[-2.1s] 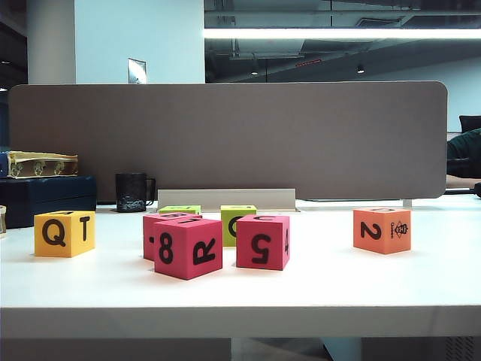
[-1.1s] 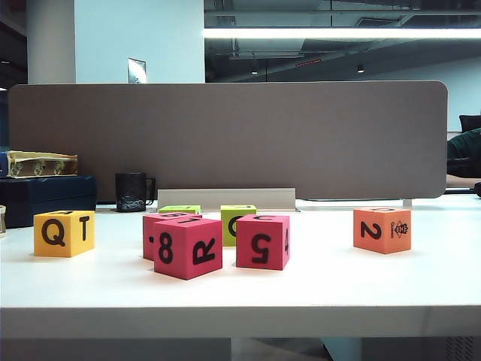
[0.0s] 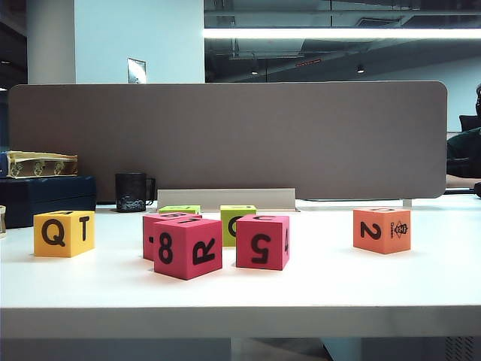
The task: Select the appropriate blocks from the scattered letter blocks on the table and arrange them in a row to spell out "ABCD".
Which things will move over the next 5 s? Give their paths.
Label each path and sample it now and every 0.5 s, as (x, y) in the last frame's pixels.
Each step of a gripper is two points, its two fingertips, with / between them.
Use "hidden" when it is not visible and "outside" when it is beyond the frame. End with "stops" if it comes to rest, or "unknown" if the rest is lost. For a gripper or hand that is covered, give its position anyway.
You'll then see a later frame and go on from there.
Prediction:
robot's left gripper: outside outside outside (9, 61)/(10, 61) (52, 79)/(52, 79) (97, 93)/(97, 93) (128, 93)/(128, 93) (147, 83)/(148, 83) (150, 95)/(150, 95) (168, 127)/(169, 127) (171, 168)/(174, 167)
robot's right gripper: outside outside outside outside (372, 38)/(372, 38) (354, 45)/(354, 45) (343, 68)/(343, 68) (336, 67)/(336, 67) (339, 76)/(339, 76) (342, 80)/(342, 80) (342, 81)/(342, 81)

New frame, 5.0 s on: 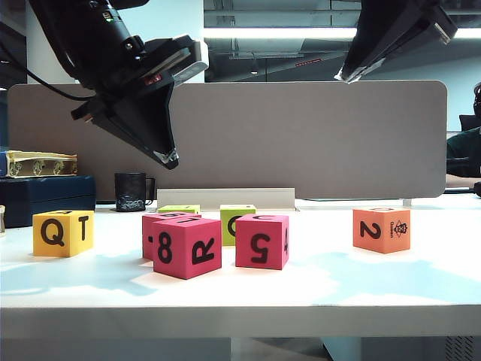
pink block marked 8 and R: (188, 247) (188, 247) (191, 247) (197, 247) (199, 246) (204, 244) (215, 246) (223, 240) (221, 195) (216, 141) (180, 196)
pink block marked 5 and 4: (262, 242) (262, 242) (262, 242) (262, 242) (262, 242) (265, 242) (272, 241) (279, 240) stops
robot's left gripper: (172, 167)/(173, 167) (152, 195)/(190, 184) (150, 235)/(190, 227) (161, 240)/(200, 237) (161, 253)/(200, 253) (172, 246)/(209, 247) (190, 248)/(226, 250) (202, 241)/(229, 242) (215, 185)/(241, 185) (194, 138)/(217, 143) (162, 152)/(192, 157)

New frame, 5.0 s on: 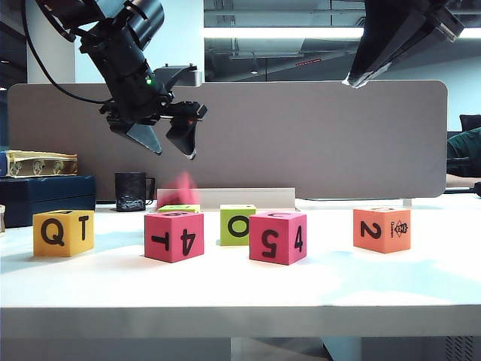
pink block marked 8 and R: (179, 195) (189, 212) stops
robot's left gripper: (162, 152)/(193, 157) (142, 140)/(174, 146) (77, 146)/(110, 154) (103, 166)/(145, 159) (141, 214)/(180, 202) (151, 210)/(193, 210) (163, 234)/(194, 236) (163, 236)/(198, 230) (157, 237)/(210, 227) (165, 193)/(222, 181) (213, 165)/(268, 154)

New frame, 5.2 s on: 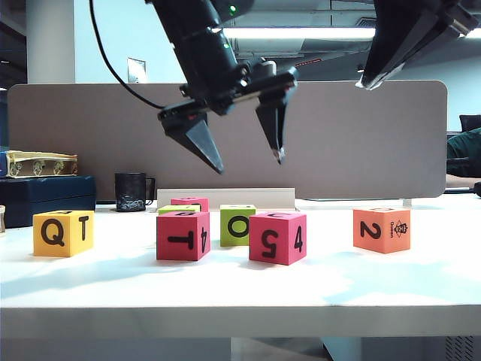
pink block marked 5 and 4: (278, 238) (278, 238) (278, 238) (277, 238) (273, 234) (265, 213) (254, 218) (245, 217) (235, 222) (237, 233) (238, 238)
robot's left gripper: (223, 171)/(279, 162) (243, 209)/(303, 205) (245, 221)/(304, 221) (258, 236)/(296, 236) (258, 237)/(298, 235) (249, 211)/(286, 208) (235, 221)/(275, 216) (235, 215)/(274, 209) (219, 220)/(259, 218) (219, 228)/(269, 223) (221, 226)/(271, 224)
robot's right gripper: (364, 88)/(364, 88) (390, 50)/(390, 50) (401, 19)/(401, 19) (401, 19)/(401, 19) (401, 19)/(401, 19) (401, 19)/(401, 19) (402, 19)/(402, 19) (406, 21)/(406, 21) stops

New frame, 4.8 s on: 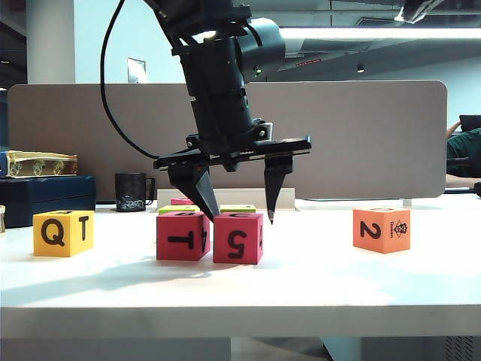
yellow block marked Q and T: (64, 234) (64, 234) (64, 234) (64, 234) (64, 234) (64, 234) (64, 234) (65, 234) (69, 233) (94, 233) (119, 234)
robot's left gripper: (221, 226)/(271, 223) (218, 225)/(267, 223) (203, 173)/(248, 174) (156, 168)/(198, 172) (87, 179)/(131, 185) (63, 182)/(115, 190) (36, 187)/(96, 196) (30, 225)/(90, 230) (50, 237)/(85, 238) (79, 240)/(115, 236) (101, 241)/(137, 237)
robot's right gripper: (406, 21)/(406, 21) (406, 21)/(406, 21) (406, 21)/(406, 21) (405, 21)/(405, 21) outside outside outside stops

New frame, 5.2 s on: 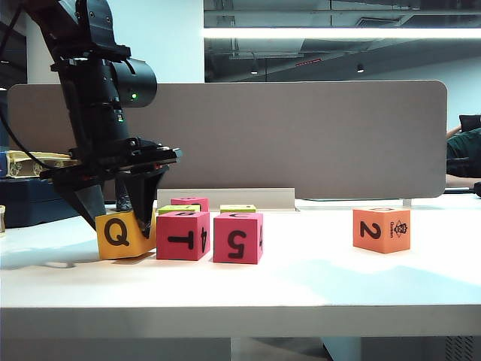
yellow block marked Q and T: (126, 235) (136, 235) stops
robot's left gripper: (109, 241)/(145, 237) (114, 239)/(159, 234) (125, 207)/(167, 201) (170, 151)/(208, 140) (246, 123)/(282, 114) (317, 172)/(356, 165) (345, 173)/(396, 171) (356, 206)/(406, 208) (357, 216)/(409, 219) (363, 219)/(401, 220) (366, 219)/(398, 219)
robot's right gripper: outside outside outside (364, 31)/(364, 31) (379, 29)/(379, 29) (444, 23)/(444, 23) (454, 27)/(454, 27) stops

